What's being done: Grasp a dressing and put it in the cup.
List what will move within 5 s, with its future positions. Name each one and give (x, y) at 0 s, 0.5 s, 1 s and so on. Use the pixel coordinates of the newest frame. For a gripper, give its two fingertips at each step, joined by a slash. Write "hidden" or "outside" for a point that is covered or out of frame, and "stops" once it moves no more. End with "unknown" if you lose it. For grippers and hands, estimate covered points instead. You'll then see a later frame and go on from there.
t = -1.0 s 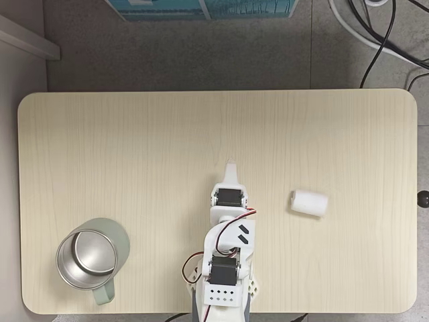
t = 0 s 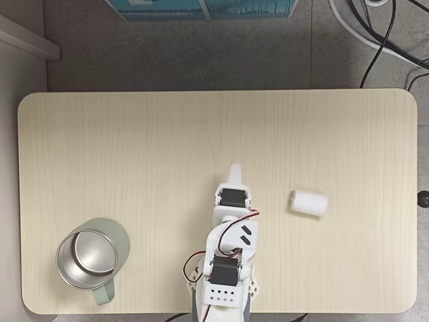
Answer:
white dressing roll: (310, 203) (310, 203) (310, 203) (310, 203) (310, 203) (310, 203) (310, 203) hidden hidden (217, 192) (129, 213)
white robot gripper: (237, 159)/(236, 164) (248, 159)/(244, 178) (249, 176)/(242, 212) (288, 181)/(276, 220) (307, 187)/(296, 224) (309, 192)/(301, 222) (309, 195)/(303, 219) (315, 196)/(310, 217) (293, 189)/(290, 211) (210, 184)/(215, 202) (119, 210)/(136, 222)

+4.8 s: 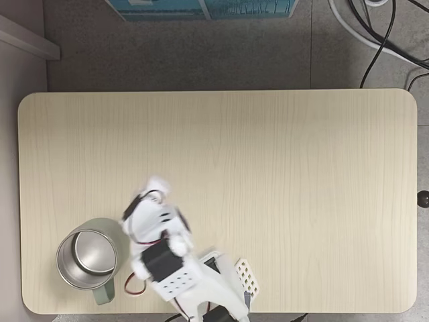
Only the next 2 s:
white dressing roll: (149, 193) (97, 243) (97, 249) (97, 255) (97, 258)
white robot gripper: (139, 189)/(155, 203) (90, 241)/(108, 250) (87, 249)/(108, 256) (85, 258)/(107, 262) (83, 263)/(107, 266)

